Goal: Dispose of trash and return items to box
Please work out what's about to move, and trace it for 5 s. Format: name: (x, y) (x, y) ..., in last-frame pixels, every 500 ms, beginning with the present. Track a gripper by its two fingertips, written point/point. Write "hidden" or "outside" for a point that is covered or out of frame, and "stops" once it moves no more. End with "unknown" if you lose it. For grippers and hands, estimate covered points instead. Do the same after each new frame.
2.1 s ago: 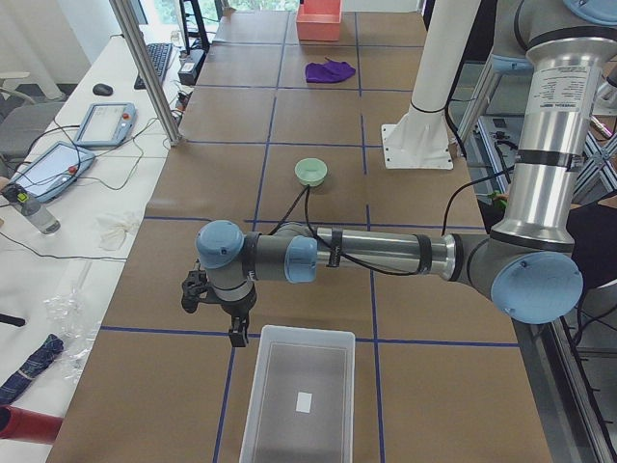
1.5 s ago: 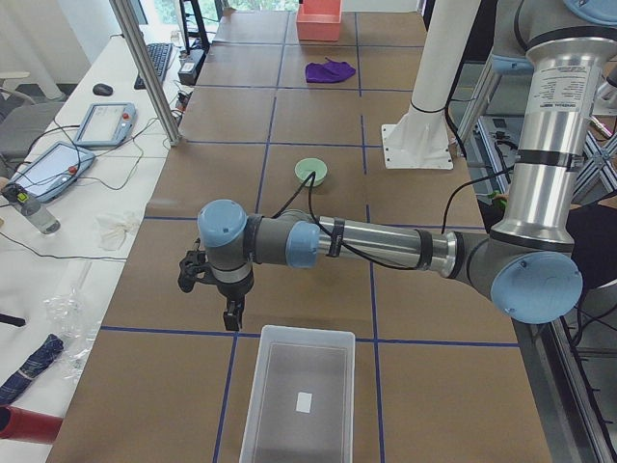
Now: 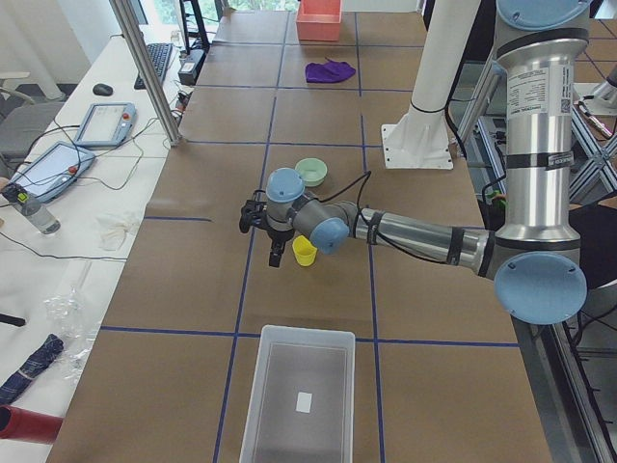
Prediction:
yellow cup: (305, 251) (305, 251) (305, 251) (304, 248) (304, 244) (303, 234) (301, 214) (283, 217) (259, 230) (234, 244) (229, 258)
robot's left gripper: (275, 264)/(282, 237) (299, 261)/(300, 235) (302, 270)/(303, 244) (304, 269)/(305, 246) (301, 261)/(301, 259) (303, 243)/(303, 242) (301, 225)/(301, 224) (289, 215)/(289, 214) (255, 229)/(256, 228) (225, 250)/(225, 249) (215, 265)/(215, 264)
robot's right gripper: (301, 4)/outside (301, 5)/outside (300, 4)/outside (299, 4)/outside (297, 4)/outside (298, 11)/(299, 5) (299, 24)/(302, 17) (307, 37)/(310, 31) (315, 55)/(320, 48) (324, 72)/(328, 64) (328, 77)/(331, 68)

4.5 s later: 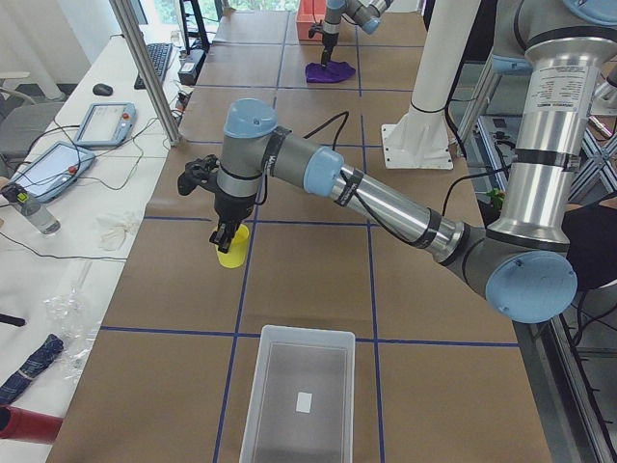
yellow cup: (232, 245) (228, 259) (225, 274) (234, 296) (255, 327) (276, 355) (298, 353) (306, 353) stops
purple cloth: (329, 71) (329, 71) (330, 71) (329, 66) (328, 55) (327, 43) (323, 26) (321, 15) (319, 8) (317, 4) (314, 2)
robot's left gripper: (223, 251)/(224, 251) (214, 266)/(215, 265) (213, 273)/(213, 272) (215, 311)/(216, 310) (233, 345)/(234, 344) (272, 365)/(272, 364) (294, 365)/(294, 364) (302, 364)/(302, 363) (302, 363)/(303, 359) (298, 370)/(307, 339) (299, 364)/(310, 330)
robot's right gripper: (325, 73)/(329, 64) (328, 77)/(331, 68) (329, 77)/(331, 71) (332, 70)/(332, 69) (328, 58)/(329, 57) (327, 42)/(328, 41) (324, 26)/(324, 25) (322, 8)/(322, 7) (321, 1)/(322, 0) outside outside

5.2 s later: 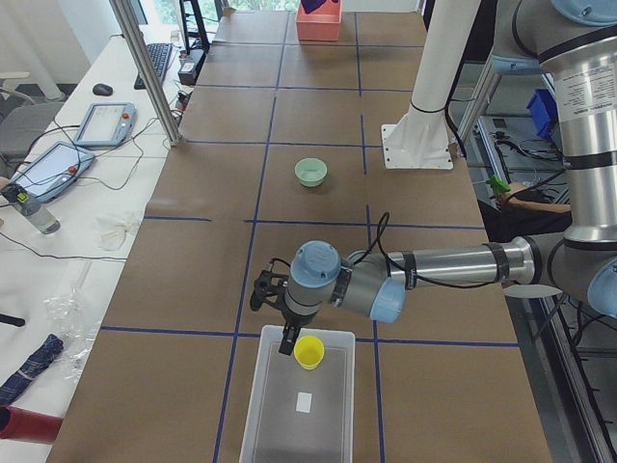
light green bowl: (310, 172) hidden hidden hidden hidden (310, 172) (310, 172) (311, 162) (312, 153) (293, 151) (268, 158)
purple cloth: (313, 1) (313, 1) (312, 0) (314, 4) (320, 12) (325, 20) stops
robot's left gripper: (286, 348)/(297, 315) (251, 292)/(261, 260) (271, 231)/(274, 204) (295, 191)/(294, 167) (305, 178)/(302, 155) (311, 185)/(308, 165) (319, 189)/(316, 171) (320, 185)/(319, 181) (319, 170)/(319, 170) (297, 155)/(297, 155) (268, 175)/(268, 175)
robot's right gripper: outside outside outside outside (319, 1)/outside (318, 3)/outside (313, 2)/outside (309, 4)/outside (305, 14)/(306, 7) (304, 27)/(305, 19) (302, 27)/(303, 19)

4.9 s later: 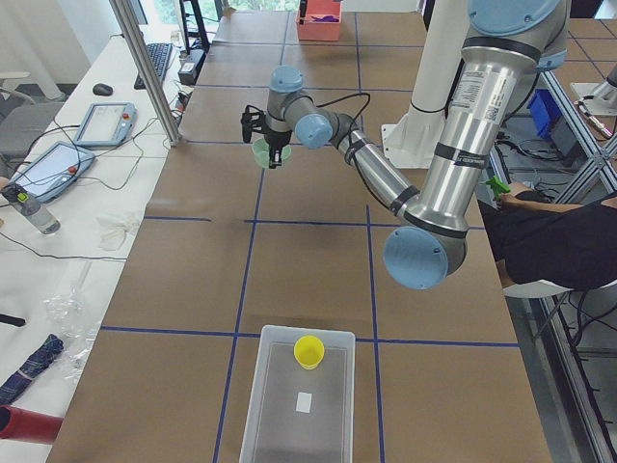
light green bowl: (271, 152) (245, 201) (252, 269) (262, 338) (273, 398) (294, 412) (294, 423) stops
robot's left gripper: (271, 171)/(271, 170) (242, 218)/(243, 217) (222, 290)/(222, 289) (232, 374)/(232, 373) (279, 423)/(278, 421) (297, 435)/(297, 434) (291, 446)/(289, 424) (257, 416)/(253, 374) (220, 348)/(222, 310) (238, 328)/(243, 295) (253, 329)/(262, 296)
robot's right gripper: (302, 27)/(303, 19) (300, 19)/(301, 11) (301, 8)/outside (307, 5)/outside stops

